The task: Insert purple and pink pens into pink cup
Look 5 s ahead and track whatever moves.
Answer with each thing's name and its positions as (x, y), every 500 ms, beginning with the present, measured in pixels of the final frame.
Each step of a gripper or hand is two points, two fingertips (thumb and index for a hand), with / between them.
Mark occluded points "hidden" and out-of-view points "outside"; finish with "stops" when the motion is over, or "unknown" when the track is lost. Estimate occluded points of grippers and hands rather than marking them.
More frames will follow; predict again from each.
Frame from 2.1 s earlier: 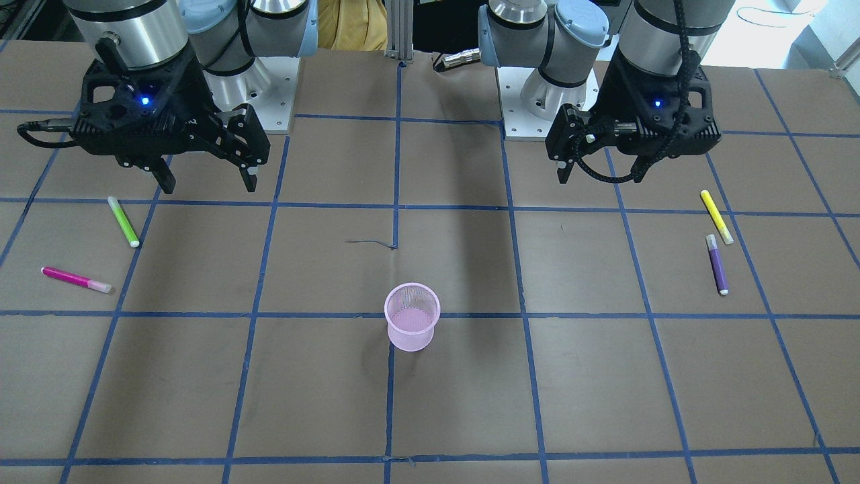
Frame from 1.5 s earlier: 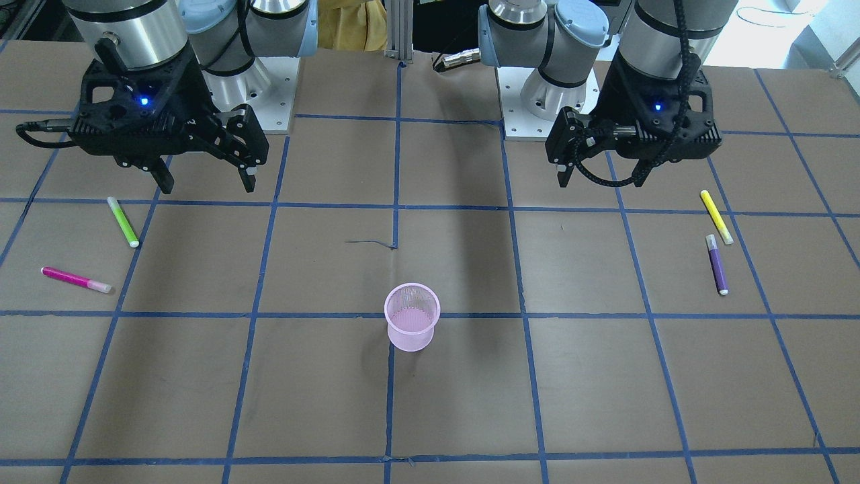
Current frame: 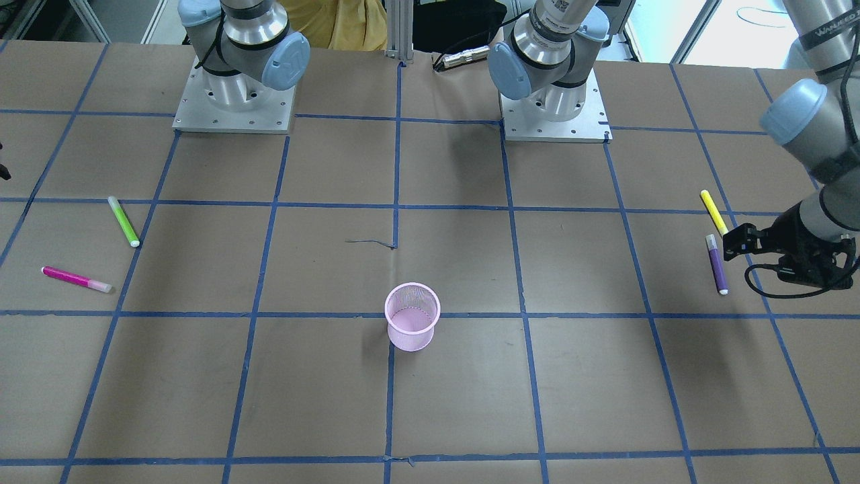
pink pen: (77, 280) (77, 280) (77, 280) (77, 280) (77, 280) (77, 280) (77, 280) (71, 279) (61, 279) (93, 275) (176, 269)
purple pen: (718, 265) (718, 265) (718, 265) (718, 265) (718, 265) (718, 265) (728, 263) (729, 258) (727, 251) (723, 247) (718, 245)
robot's left gripper: (775, 262)/(725, 254) (762, 287)/(714, 277) (750, 291)/(706, 283) (746, 288)/(710, 282) (736, 287)/(712, 284) (725, 287)/(714, 286) (732, 286)/(723, 285) (740, 283)/(731, 282) (743, 275)/(734, 275) (729, 269)/(720, 268) (727, 265)/(718, 263)
robot's right gripper: (7, 177)/outside (6, 192)/outside (45, 216)/(10, 261) (62, 248)/(33, 291) (64, 256)/(39, 295) (66, 264)/(48, 291) (66, 267)/(53, 288) (65, 273)/(60, 282) (49, 271)/(44, 279) (44, 273)/(39, 280) (129, 261)/(125, 270)

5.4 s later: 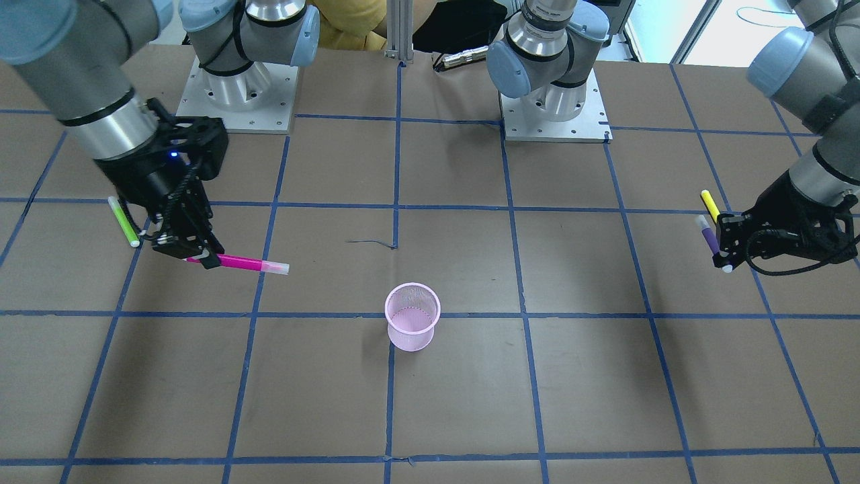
pink pen: (238, 263) (311, 285) (347, 292) (378, 296) (399, 303) (405, 312) stops
purple pen: (714, 243) (711, 243) (709, 242) (708, 241) (704, 241) (696, 243) (654, 255) (574, 281) (514, 291) (459, 298) (440, 308)
human hand: outside outside outside outside (437, 11)/(443, 18) (444, 30)/(451, 39) (449, 33)/(459, 45) (451, 19)/(465, 34) (451, 18)/(464, 31) (450, 20)/(461, 30) (444, 23)/(453, 35)
robot's left gripper: (724, 266)/(714, 264) (721, 266)/(712, 264) (719, 264)/(710, 262) (717, 263)/(708, 260) (717, 264)/(707, 261) (714, 264)/(704, 262) (675, 273)/(666, 269) (591, 301)/(581, 298) (536, 306)/(526, 302) (471, 310)/(461, 307) (451, 327)/(440, 324)
robot's right gripper: (214, 256)/(212, 265) (296, 276)/(296, 284) (354, 287)/(355, 295) (382, 286)/(384, 293) (385, 290)/(388, 299) (386, 280)/(392, 307) (361, 263)/(363, 292) (290, 232)/(275, 265) (225, 200)/(195, 233) (226, 183)/(185, 211) (234, 183)/(179, 197)

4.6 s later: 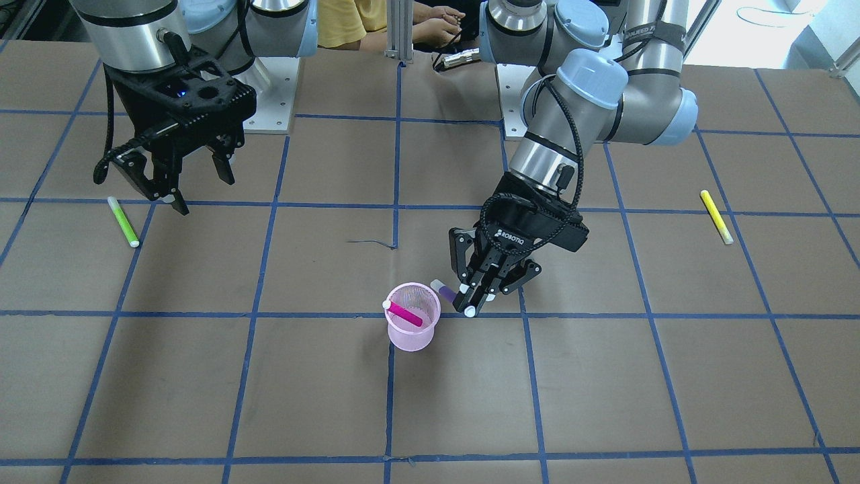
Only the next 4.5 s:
purple pen: (453, 298) (439, 309) (426, 319) (421, 320) stops
human hand: (450, 20)/(461, 30) (443, 24)/(452, 36) (436, 27)/(443, 41) (430, 27)/(439, 36) (425, 27)/(435, 32) (424, 27)/(433, 33) (423, 27)/(431, 34) outside outside outside
robot's left gripper: (468, 312)/(458, 309) (450, 328)/(439, 325) (438, 333)/(428, 330) (441, 332)/(420, 326) (473, 332)/(424, 319) (535, 311)/(480, 309) (600, 225)/(536, 226) (642, 178)/(576, 178) (648, 176)/(581, 174) (648, 177)/(581, 173)
robot's right gripper: (227, 183)/(185, 210) (236, 182)/(179, 195) (258, 170)/(188, 174) (258, 171)/(188, 174) (258, 175)/(188, 178) (254, 180)/(184, 182) (250, 188)/(178, 190) stops

